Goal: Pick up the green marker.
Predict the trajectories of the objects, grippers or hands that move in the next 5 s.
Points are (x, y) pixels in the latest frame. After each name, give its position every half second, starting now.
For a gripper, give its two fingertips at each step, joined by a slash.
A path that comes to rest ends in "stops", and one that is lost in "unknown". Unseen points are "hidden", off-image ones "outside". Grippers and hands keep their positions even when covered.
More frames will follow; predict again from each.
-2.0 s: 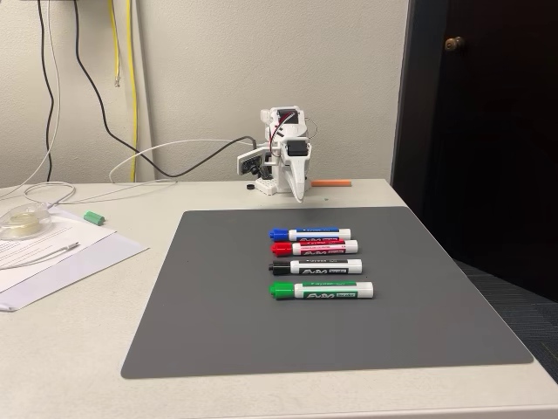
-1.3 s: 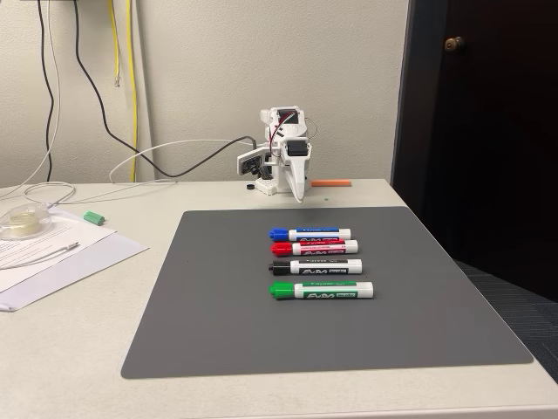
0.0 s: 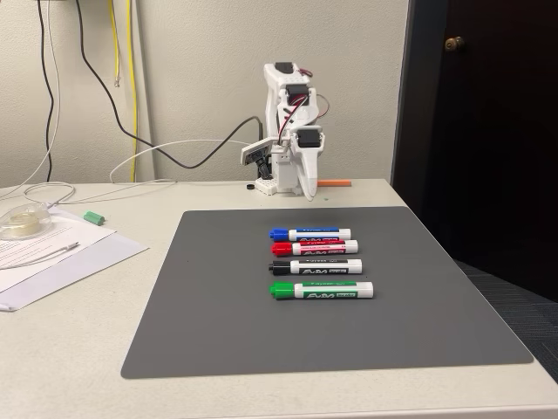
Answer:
white robot gripper: (310, 200)/(312, 198) (320, 222)/(328, 218) (324, 244)/(334, 245) (321, 263)/(330, 262) (321, 271)/(333, 272) (322, 278)/(337, 280) (322, 280)/(340, 283) (322, 280)/(343, 282) (322, 280)/(334, 284) (323, 281)/(332, 287) (322, 280)/(330, 288)

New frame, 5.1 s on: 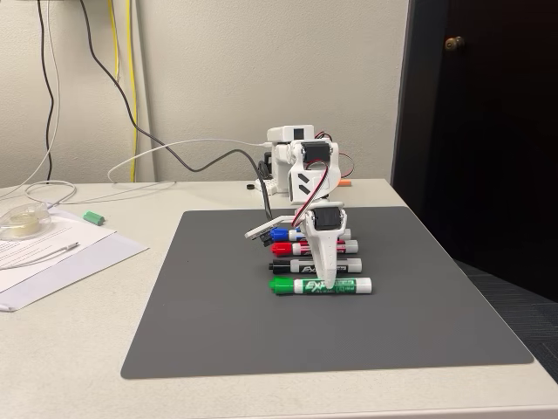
green marker: (320, 285) (320, 282) (314, 274) (310, 268) (309, 267) (310, 246) (312, 192) (305, 116) (292, 99) (286, 110) (285, 109)
black marker: (316, 266) (316, 266) (314, 260) (313, 255) (312, 251) stops
white robot gripper: (322, 280)/(330, 288) (320, 277)/(328, 285) (311, 270)/(319, 279) (304, 265)/(313, 276) (302, 264)/(310, 275) (302, 243)/(311, 253) (304, 190)/(312, 201) (297, 116)/(304, 117) (288, 100)/(291, 96) (285, 112)/(285, 106) (284, 111)/(285, 105)

